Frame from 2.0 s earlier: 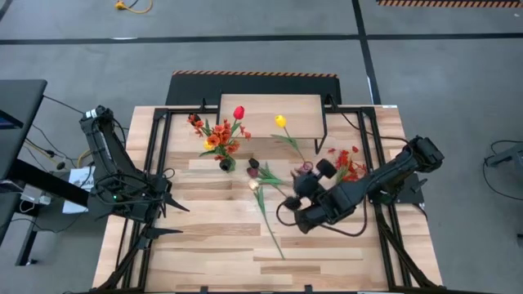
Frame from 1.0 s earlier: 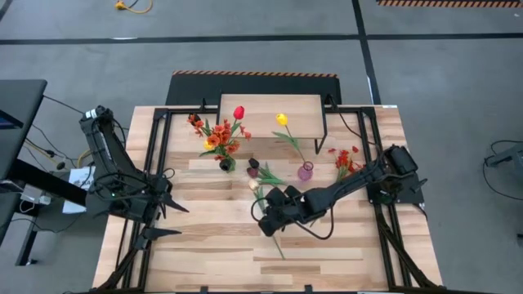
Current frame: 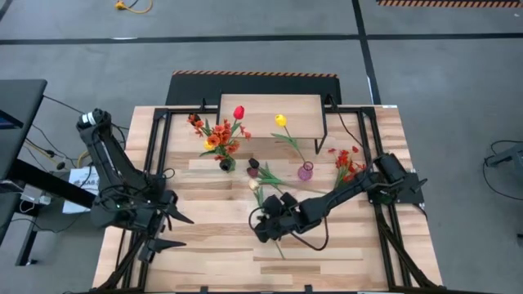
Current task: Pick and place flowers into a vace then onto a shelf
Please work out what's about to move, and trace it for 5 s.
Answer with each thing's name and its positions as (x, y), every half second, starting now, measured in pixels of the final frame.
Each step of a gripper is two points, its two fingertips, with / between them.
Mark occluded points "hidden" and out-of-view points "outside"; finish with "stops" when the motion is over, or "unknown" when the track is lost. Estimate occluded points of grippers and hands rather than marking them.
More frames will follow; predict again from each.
pale peach tulip: (265, 214) (265, 214) (264, 214) (262, 213) (260, 212) (259, 214) (269, 221) (295, 213) (316, 203) (321, 194) (320, 170)
robot's left gripper: (193, 225)/(186, 244) (195, 228)/(188, 248) (195, 228)/(188, 248) (195, 228)/(187, 248) (195, 228)/(187, 248) (195, 228)/(188, 248) (195, 228)/(188, 248) (201, 217)/(196, 236) (217, 190)/(216, 207) (229, 184)/(229, 202) (230, 193)/(228, 213)
robot's right gripper: (258, 216)/(263, 211) (261, 215)/(265, 210) (263, 214)/(268, 208) (259, 218)/(263, 213) (261, 216)/(263, 214) (264, 221)/(265, 221) (270, 226)/(270, 225) (297, 216)/(297, 216) (322, 196)/(322, 196) (318, 205)/(318, 205) (313, 169)/(313, 169)

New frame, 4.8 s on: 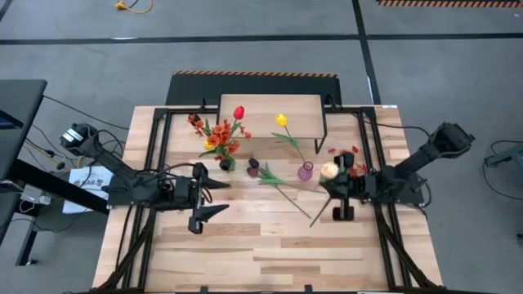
pale peach tulip: (326, 181) (310, 152) (315, 155) (320, 158) (317, 165) (286, 184) (274, 184) (264, 185) (258, 198) (256, 202) (255, 204)
robot's left gripper: (230, 186)/(229, 205) (232, 197)/(229, 216) (232, 197)/(229, 216) (232, 197)/(229, 216) (231, 199)/(227, 218) (236, 186)/(234, 205) (248, 176)/(248, 194) (248, 182)/(247, 199) (249, 193)/(245, 212) (267, 199)/(264, 218) (267, 195)/(265, 213)
robot's right gripper: (320, 182)/(320, 182) (306, 154)/(306, 154) (319, 152)/(319, 152) (316, 147)/(316, 147) (316, 167)/(316, 167) (281, 187)/(281, 187) (272, 186)/(272, 186) (265, 188)/(265, 188) (261, 200)/(261, 200) (260, 202)/(260, 202) (260, 206)/(260, 205)

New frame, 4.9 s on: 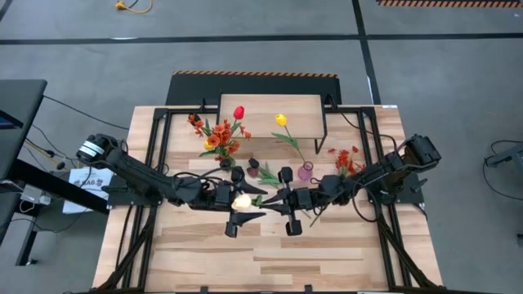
pale peach tulip: (254, 203) (257, 204) (260, 205) (261, 204) (261, 202) (261, 198) (310, 169) (319, 149) (315, 144) (314, 147) (312, 163)
robot's left gripper: (267, 194)/(265, 213) (268, 207)/(268, 208) (269, 207)/(269, 208) (268, 210)/(268, 210) (268, 208)/(268, 209) (267, 197)/(267, 212) (264, 194)/(264, 213) (261, 190)/(262, 209) stops
robot's right gripper: (260, 206)/(260, 205) (260, 207)/(259, 206) (259, 208)/(258, 205) (256, 208)/(256, 205) (253, 208)/(253, 207) (256, 202)/(256, 202) (297, 174)/(297, 174) (310, 152)/(310, 152) (310, 145)/(310, 145) (309, 148)/(309, 147) (306, 159)/(310, 151)

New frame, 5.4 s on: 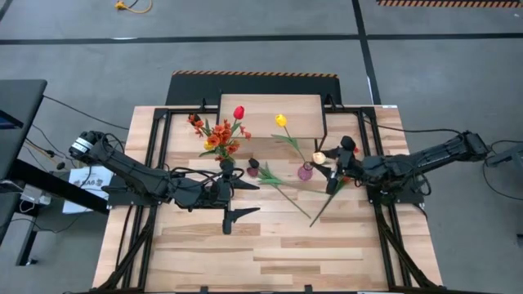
pale peach tulip: (313, 163) (315, 160) (317, 155) (320, 150) (323, 149) stops
robot's left gripper: (259, 189)/(260, 208) (259, 189)/(260, 208) (259, 189)/(259, 208) (259, 190)/(259, 209) (259, 190)/(259, 209) (258, 191)/(259, 209) (253, 189)/(253, 208) (241, 194)/(239, 214) (220, 197)/(214, 218) (208, 198)/(200, 219) (208, 199)/(201, 219)
robot's right gripper: (311, 162)/(315, 152) (316, 158)/(321, 147) (321, 149)/(327, 138) (327, 139)/(334, 129) (323, 148)/(329, 137) (330, 148)/(336, 136) (342, 150)/(348, 137) (342, 165)/(348, 153) (332, 192)/(337, 180) (304, 207)/(310, 195) (283, 199)/(290, 189)

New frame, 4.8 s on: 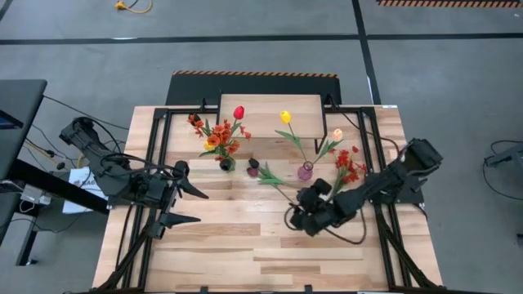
black tulip: (276, 186) (276, 186) (276, 186) (275, 190) (272, 199) (266, 228) (258, 230) (257, 231) (256, 232) (254, 229) (257, 223)
mauve tulip: (281, 182) (281, 182) (281, 182) (279, 187) (274, 198) (268, 226) (258, 222) (255, 228) (251, 234) (254, 212) (258, 191)
robot's right gripper: (291, 203)/(298, 192) (278, 197)/(285, 188) (279, 195)/(285, 188) (283, 196)/(283, 196) (279, 211)/(279, 211) (276, 230)/(276, 230) (271, 232)/(271, 232) (272, 234)/(272, 234) (274, 235)/(274, 235) (271, 222)/(271, 222) (273, 225)/(273, 225)

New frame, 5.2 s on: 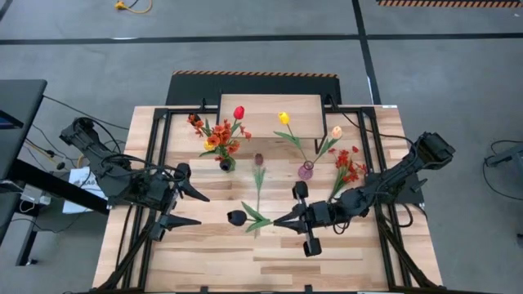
black tulip: (258, 221) (261, 205) (260, 200) (258, 198) (255, 199) (250, 202) (244, 205) (248, 209) (252, 211) (258, 209) (259, 209)
robot's left gripper: (209, 202)/(201, 222) (226, 194)/(219, 214) (246, 187)/(240, 208) (261, 191)/(256, 213) (260, 197)/(258, 206) (252, 202)/(252, 202) (247, 207)/(247, 207) (250, 216)/(250, 216) (257, 213)/(256, 213) (261, 211)/(261, 211) (262, 209)/(261, 212)
robot's right gripper: (274, 223)/(274, 223) (275, 209)/(275, 209) (272, 203)/(272, 203) (271, 202)/(271, 202) (271, 202)/(271, 202) (270, 205)/(270, 202) (264, 216)/(263, 210) (260, 218)/(258, 209) (261, 223)/(258, 209) (260, 220)/(257, 208) (257, 210)/(257, 210)

